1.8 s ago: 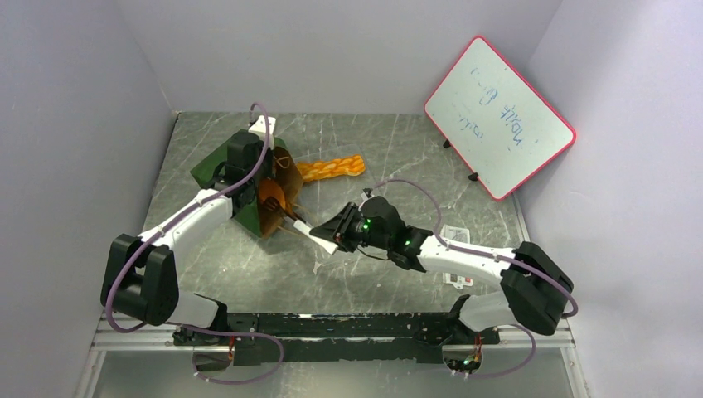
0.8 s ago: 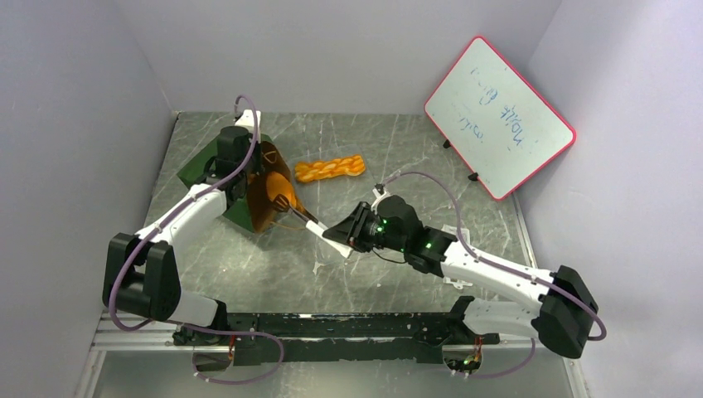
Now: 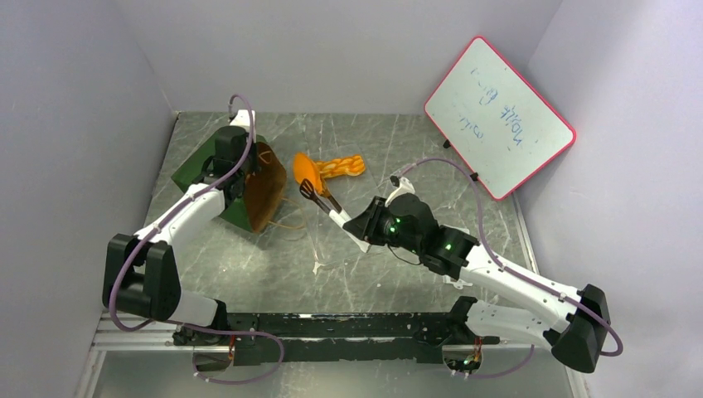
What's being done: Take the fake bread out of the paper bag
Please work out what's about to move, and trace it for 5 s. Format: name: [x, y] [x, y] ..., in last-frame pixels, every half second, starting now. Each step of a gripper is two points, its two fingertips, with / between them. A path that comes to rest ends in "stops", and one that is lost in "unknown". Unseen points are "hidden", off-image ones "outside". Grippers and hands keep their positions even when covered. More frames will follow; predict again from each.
white-handled tongs: [335, 215] [337, 222] [338, 230] [336, 230] [335, 231] [337, 235] [339, 250] stops
oval orange bread: [308, 174] [312, 182] [315, 193] [312, 194] [315, 195] stops
robot's right gripper: [348, 225]/[352, 226] [352, 233]/[357, 234] [348, 237]/[353, 237] [345, 238]/[351, 238] [343, 238]/[353, 239] [344, 238]/[354, 240] [344, 239]/[354, 241] [332, 250]/[356, 248] [331, 264]/[356, 257] stops

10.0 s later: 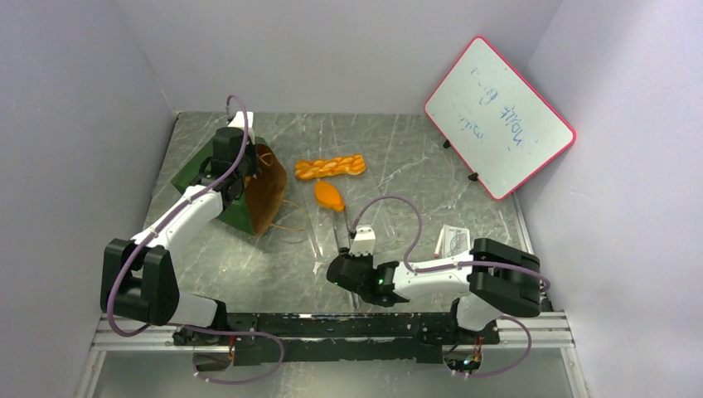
white-handled tongs: [347, 257] [350, 261] [352, 265] [332, 256] [311, 248] [291, 240] [277, 232] [275, 233] [278, 237] stops
robot's left gripper: [252, 157]/[252, 157] [253, 157]/[253, 157] [252, 157]/[252, 157] [255, 164]/[255, 164] [258, 166]/[258, 166] [261, 169]/[261, 169] [262, 169]/[262, 169] [263, 170]/[263, 170] stops
robot's right gripper: [341, 267]/[353, 266] [346, 273]/[355, 272] [347, 271]/[355, 270] [326, 259]/[335, 256] [303, 245]/[311, 243] [282, 243]/[291, 241] [279, 234]/[291, 234] [271, 223]/[284, 223] [263, 239]/[282, 232] [271, 252]/[288, 241] [276, 250]/[293, 240]

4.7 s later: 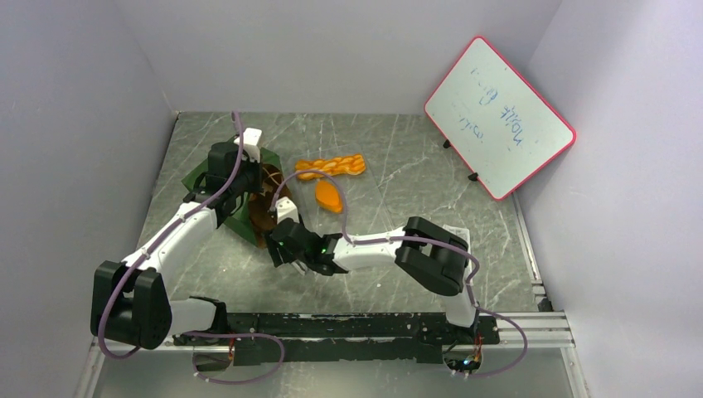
white-handled tongs: [278, 237] [284, 234] [287, 233] [292, 234] [285, 236] [279, 242] stops
robot's right gripper: [271, 251]/[289, 240] [280, 253]/[298, 242] [286, 250]/[299, 243] [293, 246]/[299, 244] [286, 244]/[291, 244] [275, 249]/[289, 249] [275, 244]/[293, 239] [275, 249]/[287, 245] [279, 255]/[282, 253] [277, 258]/[279, 257] [268, 264]/[288, 249]

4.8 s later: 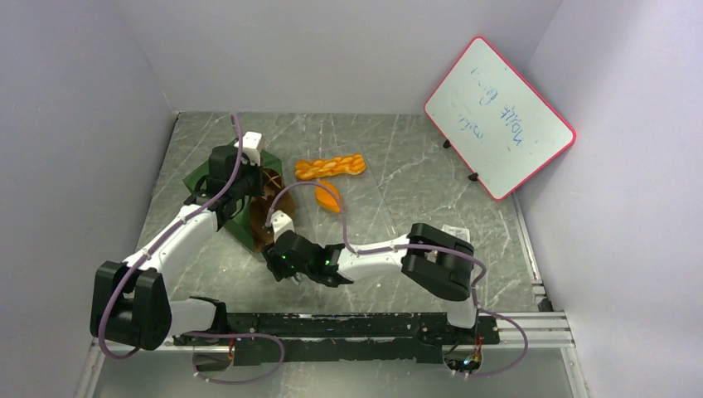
white-handled tongs: [276, 244] [275, 244] [275, 244] [275, 245] [279, 243] [279, 240] [275, 238] [271, 235] [270, 231] stops
robot's right gripper: [269, 265]/[282, 255] [266, 255]/[288, 238] [269, 259]/[287, 246] [274, 260]/[284, 252] [281, 256]/[288, 251] [274, 248]/[284, 243] [268, 240]/[281, 234] [265, 232]/[286, 225] [265, 241]/[286, 232] [271, 236]/[278, 233] [277, 239]/[285, 235]

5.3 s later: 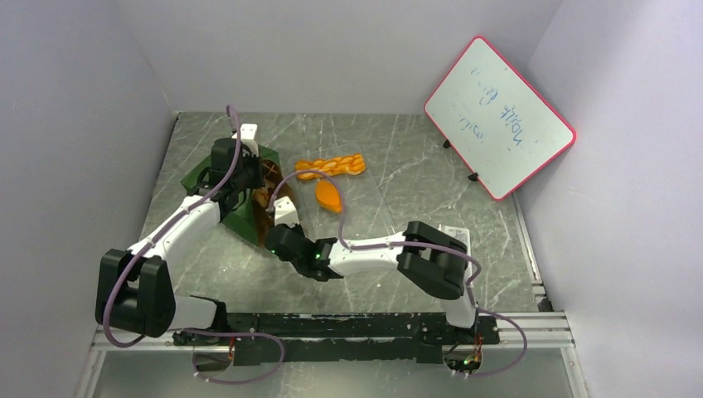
white-handled tongs: [278, 231] [289, 241] [315, 229] [343, 214] [360, 213] [364, 221] [364, 220] [364, 222] [366, 224] stops
pale round bread roll: [260, 196] [269, 203] [300, 189] [335, 169] [355, 170] [355, 179] [354, 177] [356, 177] [358, 179] [361, 180] [364, 181]
robot's right gripper: [279, 240]/[287, 236] [292, 251]/[300, 247] [305, 259]/[314, 254] [336, 233]/[346, 230] [362, 223]/[371, 221] [364, 231]/[373, 229] [361, 227]/[370, 225] [359, 230]/[373, 228] [361, 233]/[375, 231] stops

